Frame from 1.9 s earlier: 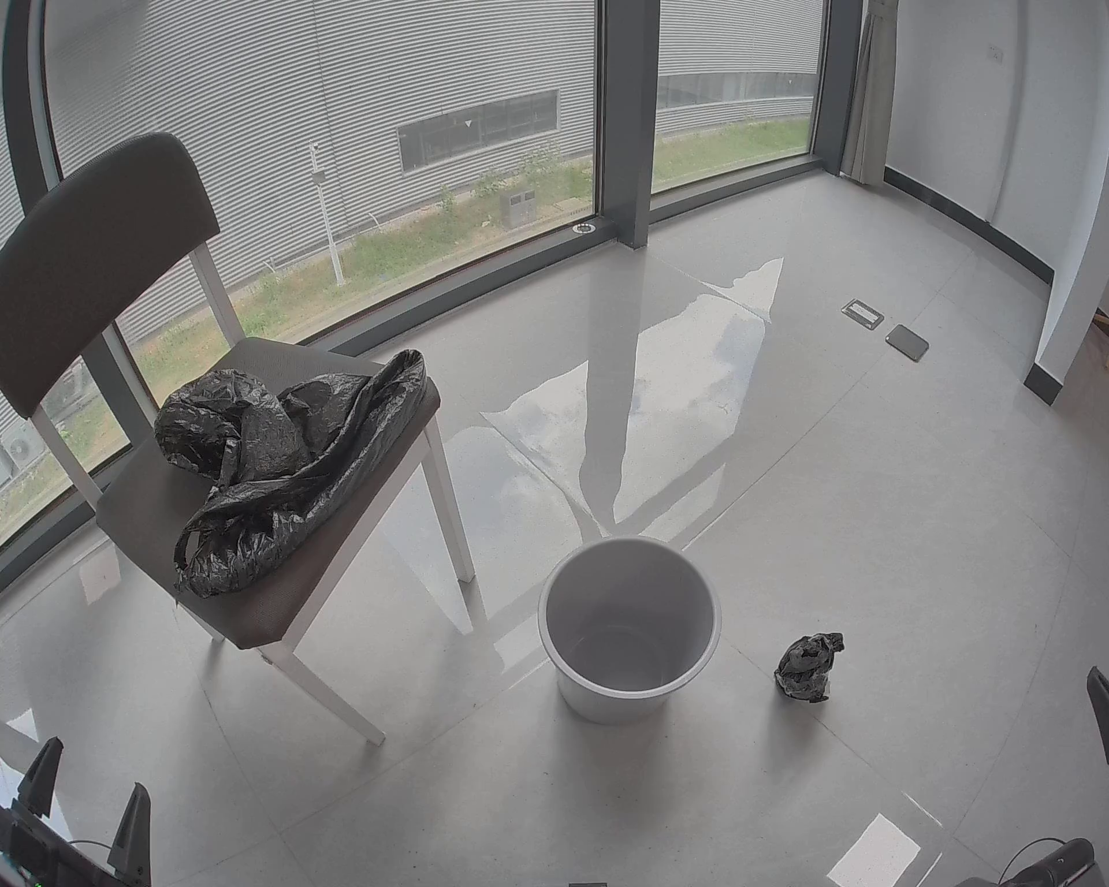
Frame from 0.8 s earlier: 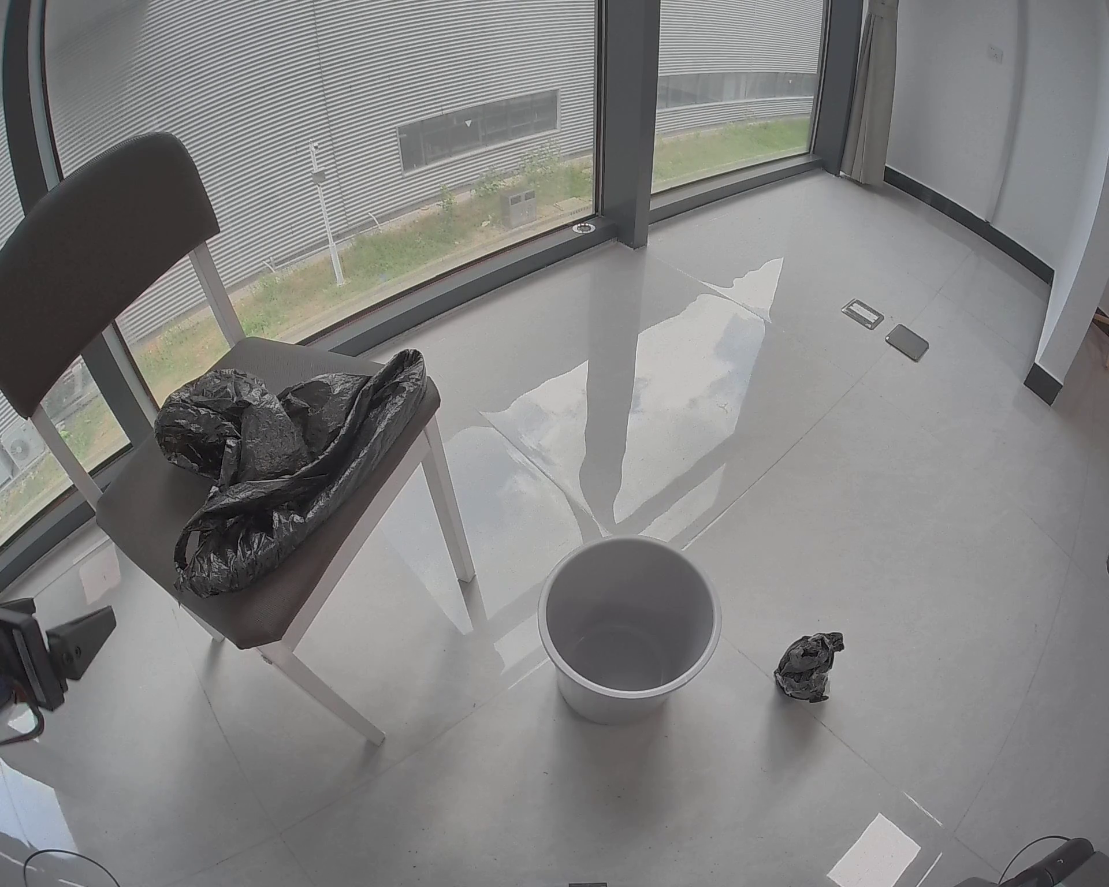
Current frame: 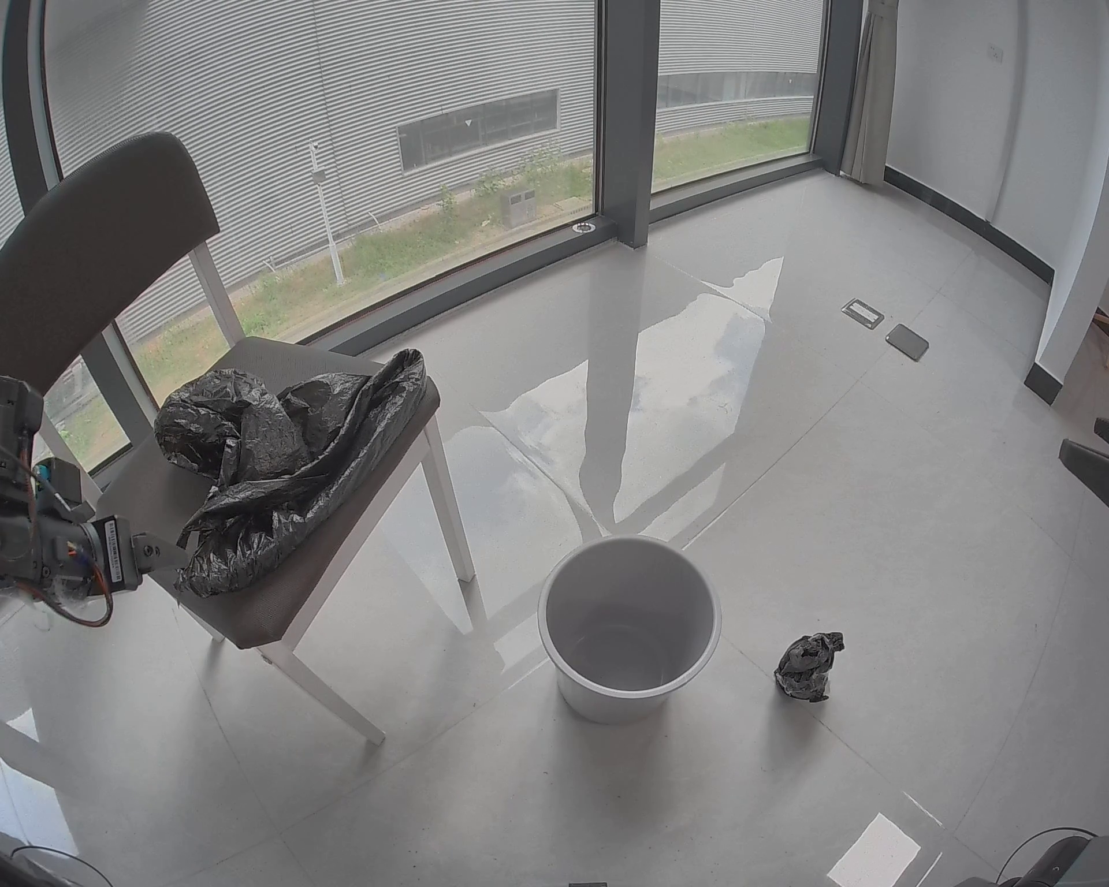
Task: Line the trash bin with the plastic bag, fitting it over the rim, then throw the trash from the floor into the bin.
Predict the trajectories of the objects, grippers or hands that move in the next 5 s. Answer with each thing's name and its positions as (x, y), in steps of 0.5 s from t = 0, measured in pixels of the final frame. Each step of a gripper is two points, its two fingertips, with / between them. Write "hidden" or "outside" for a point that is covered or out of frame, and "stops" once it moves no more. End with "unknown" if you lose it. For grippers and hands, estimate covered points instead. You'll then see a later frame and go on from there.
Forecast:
large black plastic bag: (282, 461) (282, 461) (281, 464) (289, 456) (301, 455) (336, 411) (370, 362) (379, 336) (366, 327) (376, 341) (464, 469)
robot's left gripper: (116, 572)/(188, 554) (150, 560)/(218, 540) (189, 562)/(204, 557) (199, 530)/(202, 529) (212, 439)/(215, 438) (235, 219)/(239, 216) (281, 116)/(286, 112) (283, 93)/(288, 88) (286, 78)/(292, 73) (280, 72)/(286, 67) (279, 239)/(285, 236)
robot's right gripper: (1065, 445)/(1097, 427) (1060, 452)/(1095, 434) (1061, 450)/(1100, 435) (1024, 471)/(1077, 421) (944, 500)/(1004, 430) (776, 501)/(859, 442) (570, 535)/(684, 467) (508, 562)/(619, 496) (475, 574)/(582, 510) (508, 539)/(516, 535) (604, 587)/(609, 584)

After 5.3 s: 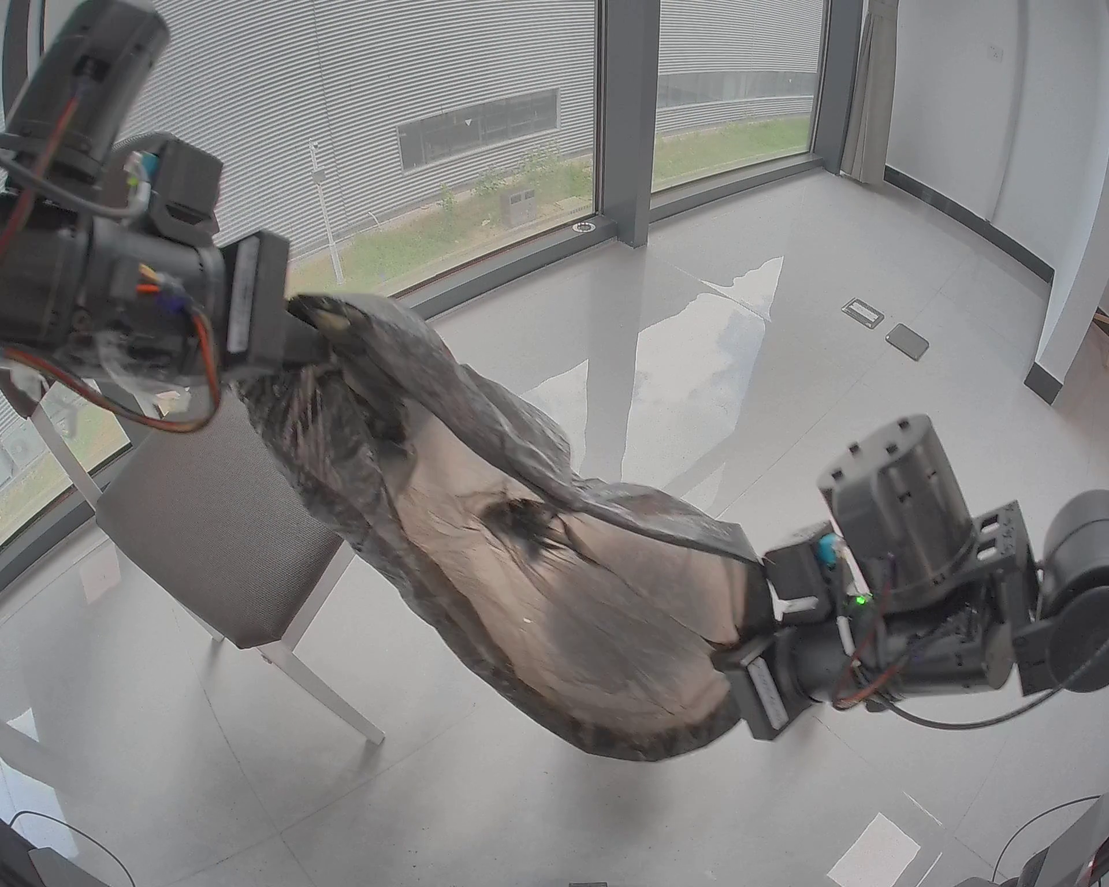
large black plastic bag: (516, 546) (601, 599) (666, 642) (650, 646) (646, 639) (638, 641) (623, 653) (628, 636) (638, 615) (641, 623) (634, 625)
robot's left gripper: (342, 379)/(348, 379) (506, 483)/(511, 483) (523, 541)/(528, 540) (515, 563)/(519, 563) (534, 570)/(538, 570) (475, 721)/(479, 720) (469, 738)/(473, 737) (482, 689)/(486, 688) (490, 631)/(494, 630) (523, 624)/(526, 622) (535, 606)/(539, 605)
robot's right gripper: (738, 664)/(742, 661) (797, 687)/(801, 685) (769, 687)/(773, 685) (740, 687)/(744, 685) (755, 648)/(758, 647) (733, 598)/(736, 598) (736, 601)/(740, 600) (746, 589)/(749, 589) (755, 587)/(759, 586) (752, 585)/(800, 575) (753, 577)/(820, 566)

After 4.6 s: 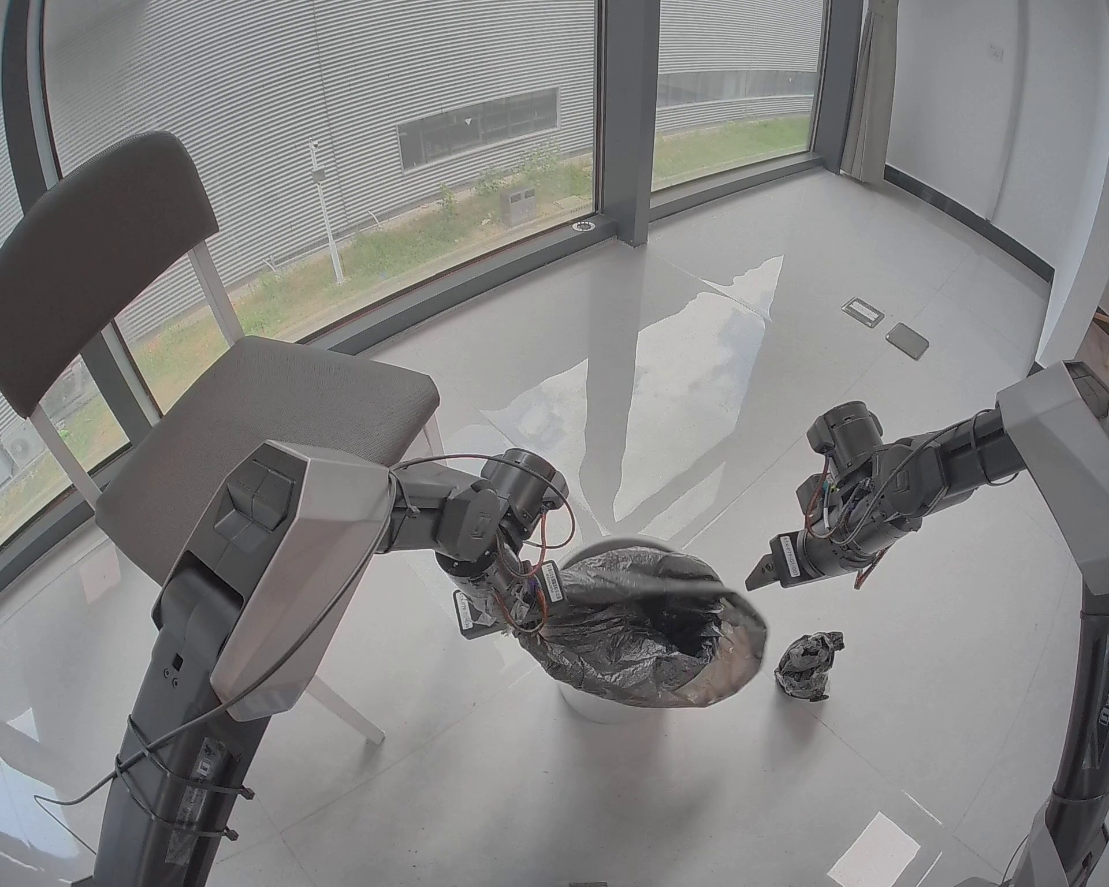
robot's left gripper: (531, 619)/(534, 618) (533, 604)/(536, 603) (494, 602)/(566, 579) (467, 605)/(549, 601) (422, 639)/(516, 649) (382, 709)/(475, 745) (347, 710)/(441, 753) (324, 688)/(420, 738) (311, 670)/(409, 721) (357, 643)/(455, 683) (428, 570)/(525, 588)
robot's right gripper: (751, 583)/(814, 572) (749, 578)/(817, 565) (749, 571)/(817, 558) (749, 583)/(818, 567) (749, 590)/(819, 572) (749, 595)/(819, 573) (736, 601)/(808, 573) (799, 545)/(874, 521) (1007, 514)/(1069, 501) (1093, 660)/outside (1104, 687)/outside

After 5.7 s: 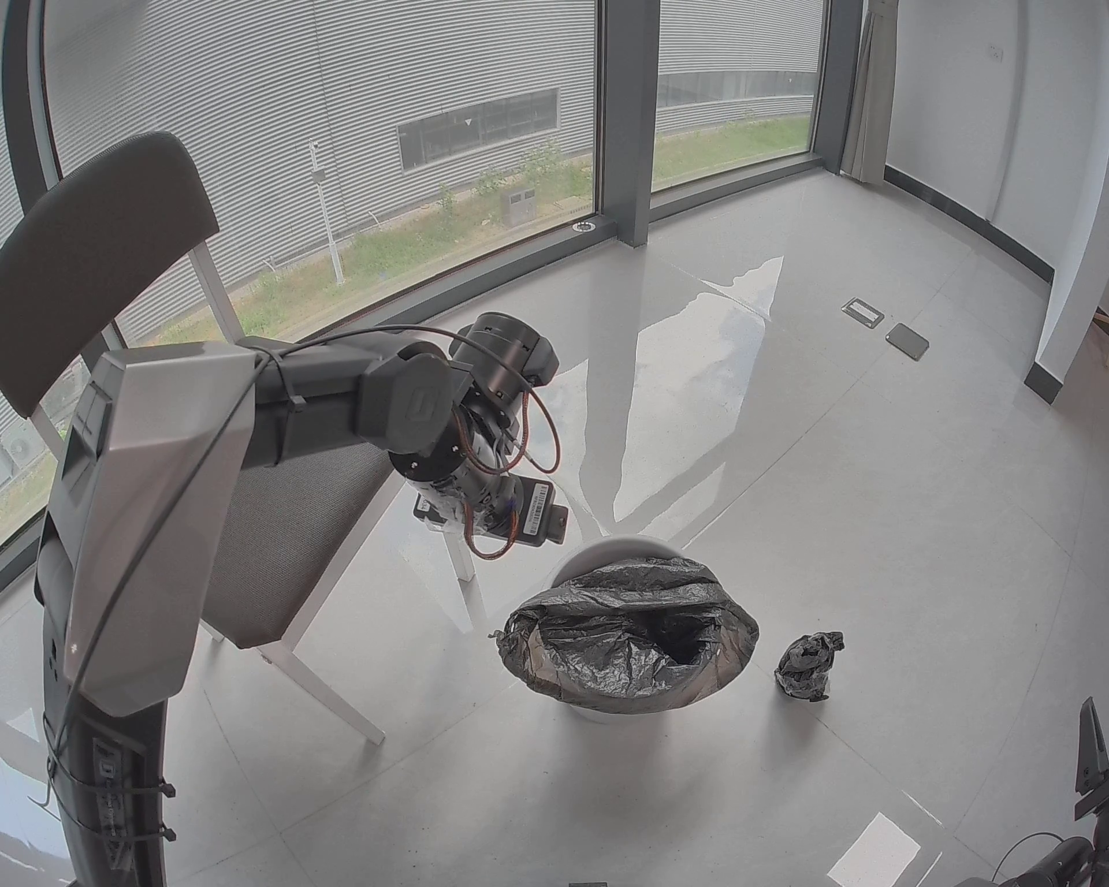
robot's left gripper: (454, 522)/(549, 546) (364, 410)/(473, 423) (207, 85)/(310, 15) outside outside (122, 97)/outside (455, 477)/(585, 484) (497, 566)/(604, 616) (466, 556)/(552, 633) (474, 521)/(549, 604) (498, 508)/(548, 597)
robot's right gripper: (1092, 699)/outside (1092, 698)/outside (1097, 696)/outside (1099, 695)/outside (1099, 695)/outside (1061, 727)/outside (1045, 744)/(1104, 702) (1022, 769)/(1082, 708) (1053, 707)/(1099, 670) (1018, 724)/(1077, 675) (1017, 726)/(1073, 670)

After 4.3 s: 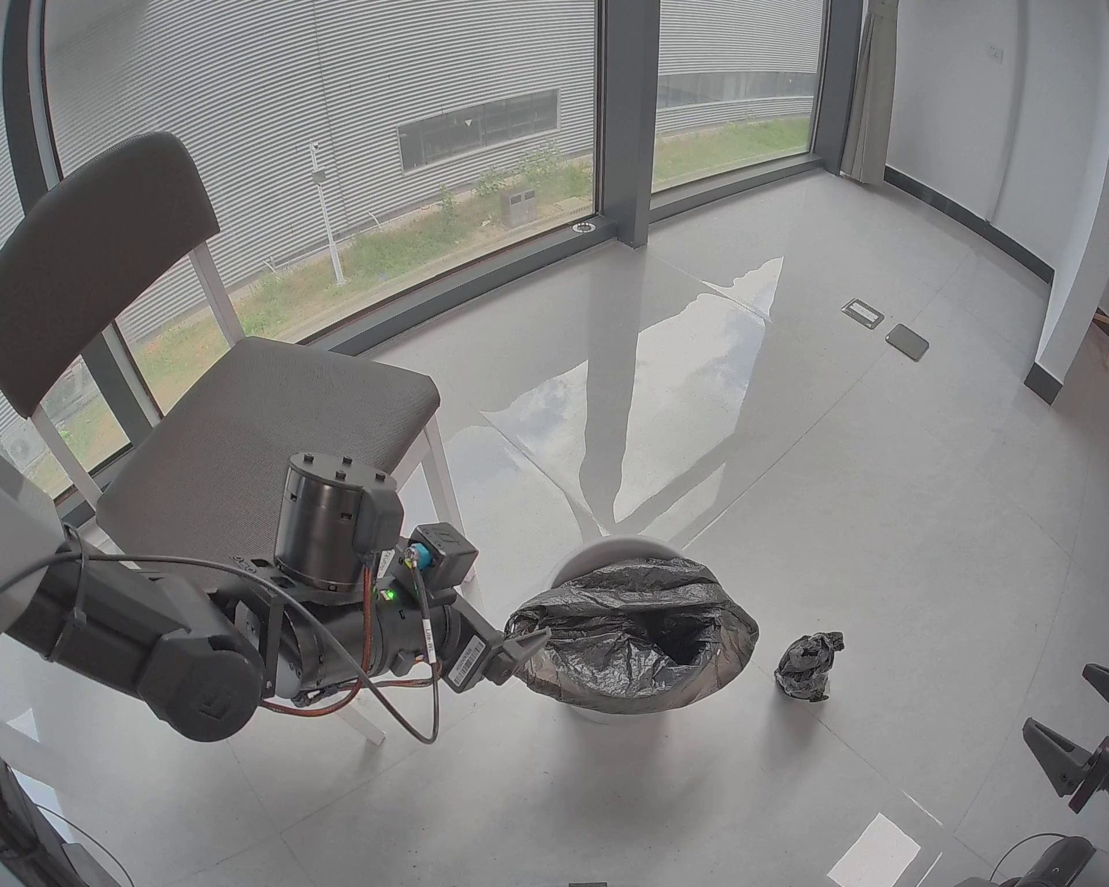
robot's left gripper: (464, 548)/(544, 628) (493, 529)/(552, 616) (505, 503)/(550, 585) (503, 515)/(544, 587) (444, 483)/(492, 553) (398, 429)/(459, 499) (367, 371)/(440, 440) (350, 369)/(427, 437) (339, 362)/(419, 431) (346, 352)/(426, 422) (350, 352)/(430, 423)
robot's right gripper: (1028, 717)/(1084, 670) (1014, 729)/(1071, 675) (1021, 730)/(1075, 669) (1032, 725)/(1084, 663) (948, 569)/(1011, 525) (754, 545)/(821, 497) (664, 569)/(709, 511) (649, 614)/(687, 556) (637, 620)/(673, 561) (657, 596)/(667, 579) (661, 543)/(663, 541)

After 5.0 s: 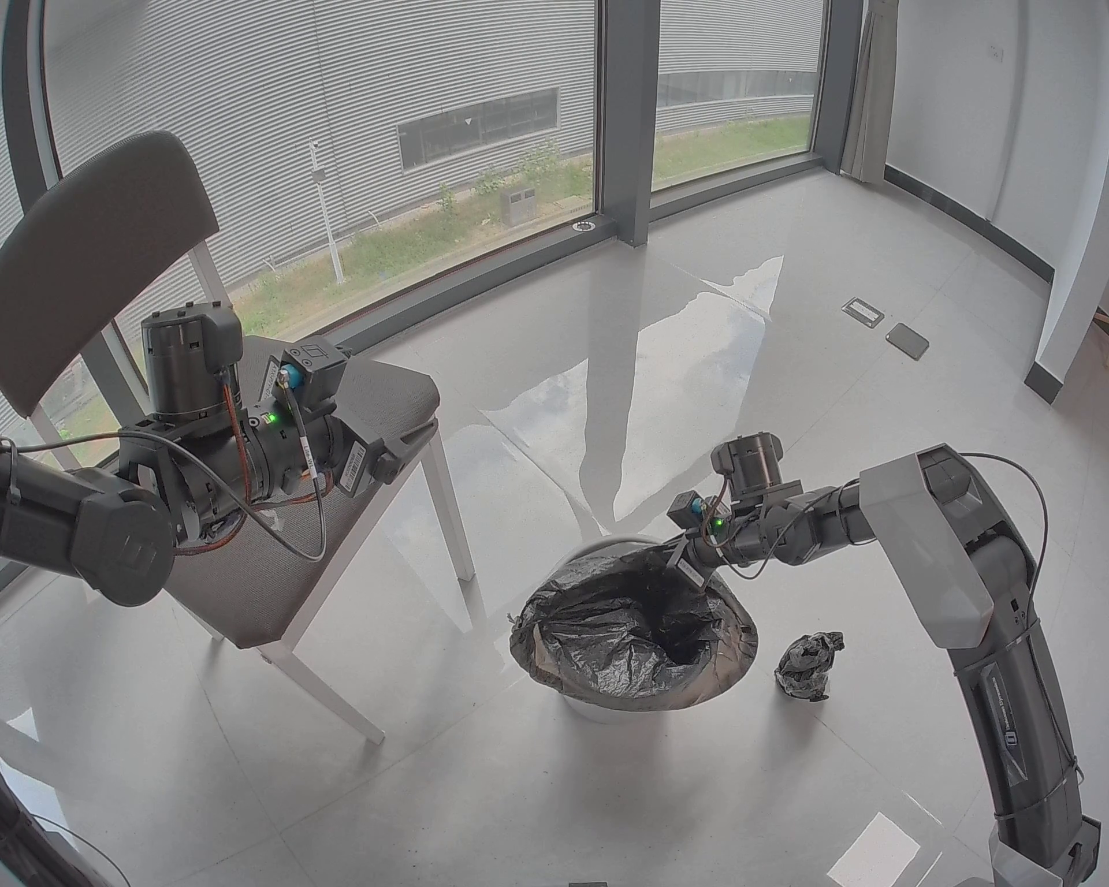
large black plastic bag: (632, 627) (630, 628) (627, 629) (626, 629) (626, 629) (626, 629) (626, 640) (626, 658) (627, 688) (627, 702) (627, 700)
robot's left gripper: (350, 352)/(430, 423) (351, 357)/(435, 429) (348, 356)/(434, 431) (359, 357)/(447, 433) (364, 402)/(458, 465) (334, 519)/(421, 583) (308, 623)/(399, 672) (355, 561)/(445, 583) (361, 537)/(452, 566) (349, 516)/(438, 571) (319, 476)/(408, 523)
robot's right gripper: (661, 543)/(663, 541) (663, 558)/(664, 556) (665, 536)/(668, 531) (648, 512)/(688, 455) (671, 466)/(719, 408) (741, 558)/(793, 491) (778, 598)/(833, 529) (788, 611)/(845, 546) (787, 610)/(843, 543) (711, 604)/(763, 538) (631, 614)/(674, 555)

